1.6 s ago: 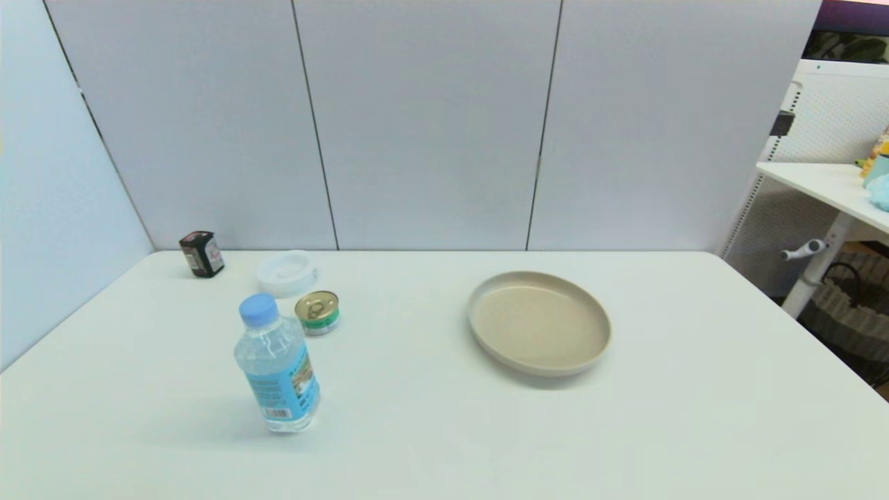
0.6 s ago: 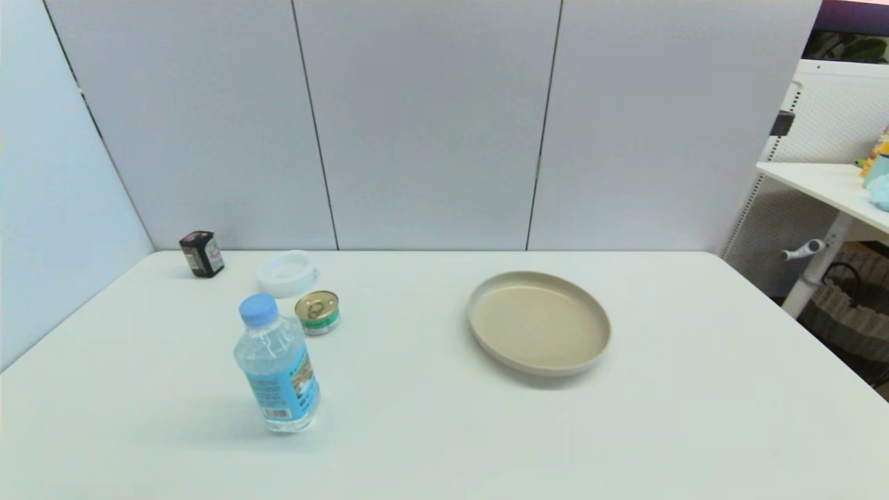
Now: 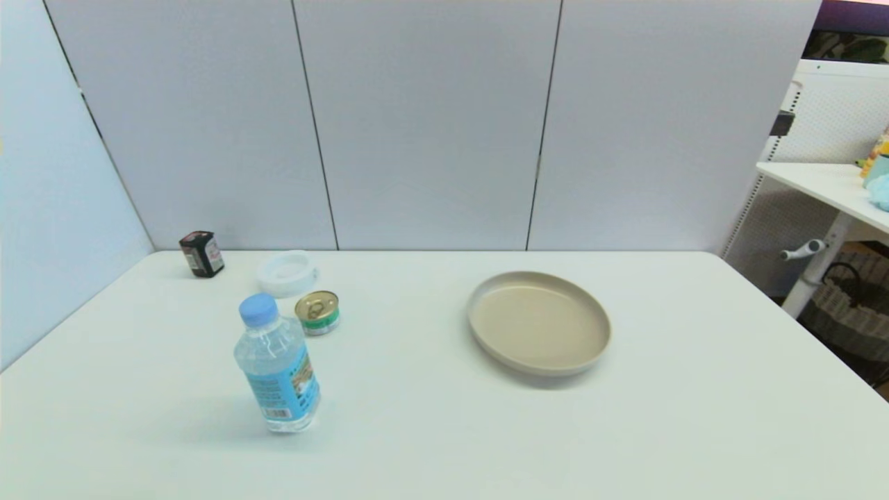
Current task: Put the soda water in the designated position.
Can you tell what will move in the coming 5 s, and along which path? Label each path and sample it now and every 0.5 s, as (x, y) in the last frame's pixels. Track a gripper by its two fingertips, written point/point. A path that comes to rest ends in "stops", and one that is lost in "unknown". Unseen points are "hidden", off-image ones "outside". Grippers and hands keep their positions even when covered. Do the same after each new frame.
robot's left gripper: outside outside outside/(54, 426) (55, 277)/(149, 311) (153, 299)/(223, 335) (212, 324)/(274, 365) (244, 307)/(307, 337) (258, 302)/(321, 320) (263, 321)/(332, 333) (254, 329)/(325, 334) (256, 333)/(326, 338)

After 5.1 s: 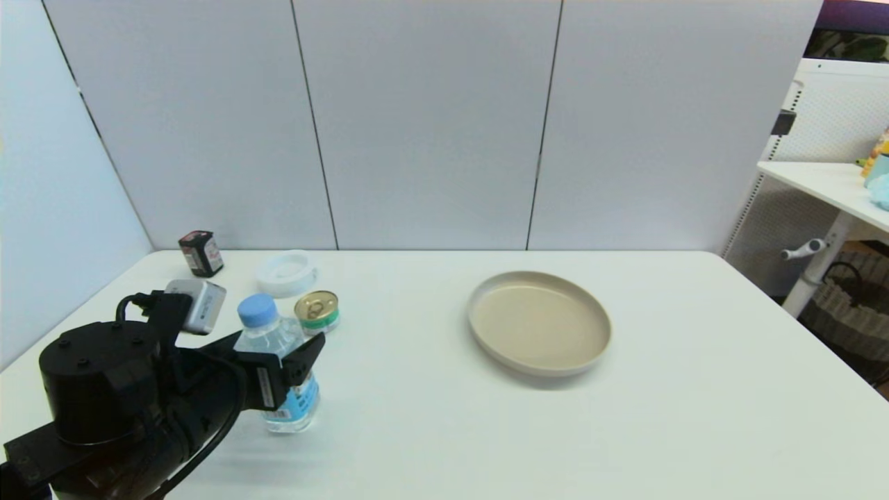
clear water bottle with blue cap and label: (278, 367) (277, 358) (277, 343) (303, 276) (380, 235) (413, 245) (426, 269) (432, 278) stops
robot's left gripper: (257, 332)/(326, 338) (272, 333)/(314, 336) (278, 329)/(311, 331) (299, 259)/(332, 262) (379, 201)/(410, 205) (417, 245)/(445, 251) (426, 259)/(453, 265) (429, 259)/(456, 266) (429, 256)/(456, 262) (430, 258)/(457, 264) (422, 258)/(465, 268)

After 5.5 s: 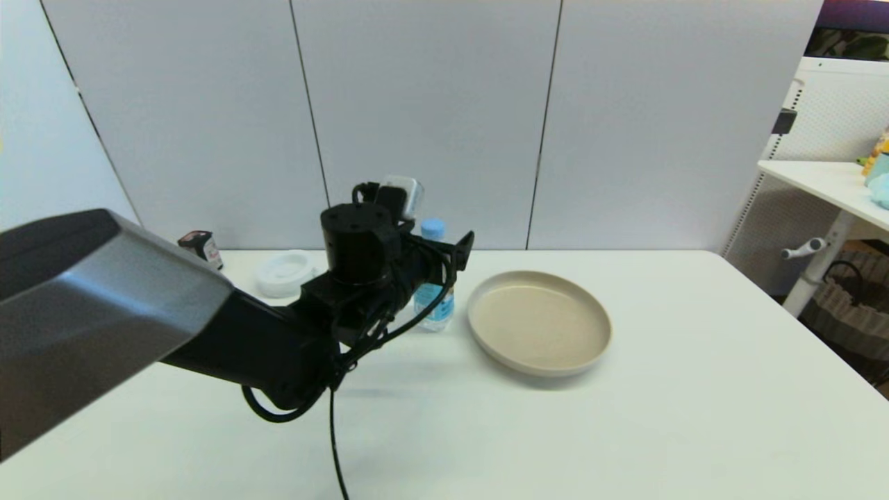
robot's left gripper: (417, 226)/(472, 237) (303, 135)/(381, 140) (57, 223)/(164, 234) outside/(88, 435) outside outside outside outside outside outside outside

